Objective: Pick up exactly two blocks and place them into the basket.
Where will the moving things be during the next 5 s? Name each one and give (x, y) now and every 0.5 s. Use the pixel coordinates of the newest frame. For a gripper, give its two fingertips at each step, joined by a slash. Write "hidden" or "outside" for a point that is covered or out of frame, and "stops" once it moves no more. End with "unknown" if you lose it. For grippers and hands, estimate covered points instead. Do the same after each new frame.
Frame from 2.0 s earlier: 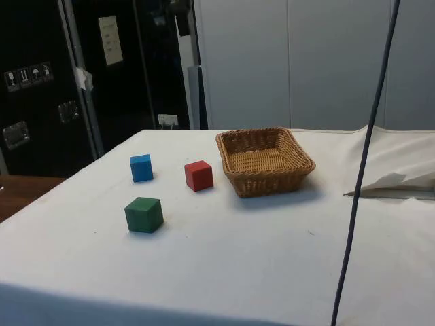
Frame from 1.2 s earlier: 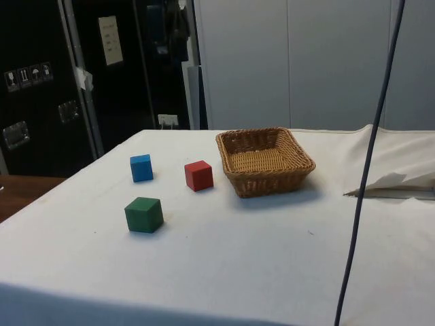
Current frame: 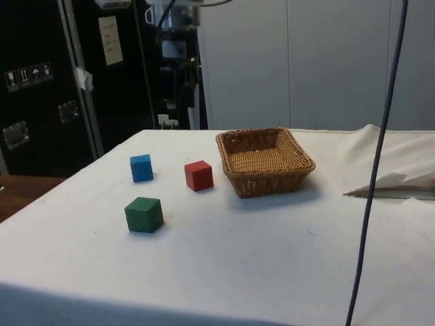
red block: (199, 176) (199, 176) (199, 176) (199, 176) (203, 175) (204, 169) (201, 152) (198, 135) (213, 125) (239, 132) (261, 147)
black robot gripper: (173, 119)/(189, 107) (174, 141)/(187, 127) (180, 161)/(193, 146) (186, 180)/(199, 165) (189, 182)/(200, 169) (189, 176)/(200, 164) (186, 158)/(197, 148) (183, 141)/(195, 131) (197, 131)/(208, 122) (224, 138)/(233, 128) (247, 153)/(255, 142)

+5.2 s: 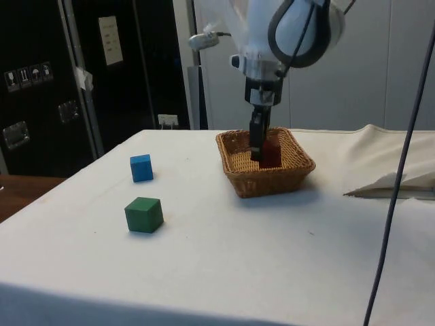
black robot gripper: (256, 160)/(263, 147) (255, 162)/(262, 148) (254, 159)/(261, 144) (247, 147)/(257, 133) (229, 143)/(241, 129) (211, 139)/(224, 126) (192, 139)/(208, 125) (172, 152)/(190, 136) (152, 169)/(171, 151) (141, 189)/(161, 168) (128, 204)/(150, 183)

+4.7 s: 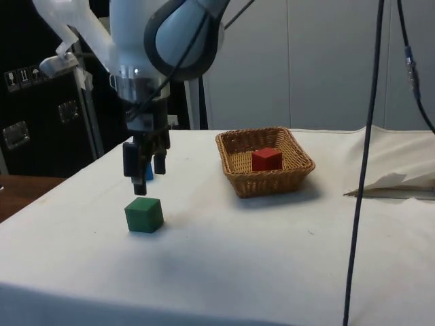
green block: (144, 215) (144, 215) (144, 215) (144, 216) (147, 212) (160, 186) (173, 161) (190, 144) (207, 137) (216, 130) (222, 126)
black robot gripper: (140, 194)/(160, 173) (120, 211)/(143, 189) (128, 215)/(149, 192) (129, 223)/(147, 202) (133, 225)/(148, 206) (147, 200)/(161, 182) (160, 174)/(175, 158) (178, 157)/(191, 143) (196, 150)/(206, 136) (205, 142)/(215, 130) (211, 137)/(221, 125)

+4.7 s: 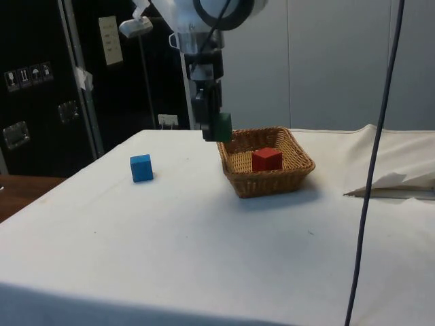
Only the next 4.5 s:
green block: (219, 128) (225, 125) (231, 121) (238, 121) (248, 133) (254, 143) (253, 147) stops
black robot gripper: (207, 139)/(217, 127) (214, 135)/(224, 124) (221, 132)/(230, 122) (228, 132)/(237, 121) (239, 143)/(247, 131) (245, 155)/(253, 142) (241, 149)/(249, 136) (235, 142)/(244, 129) (219, 128)/(229, 115) (205, 121)/(217, 108)

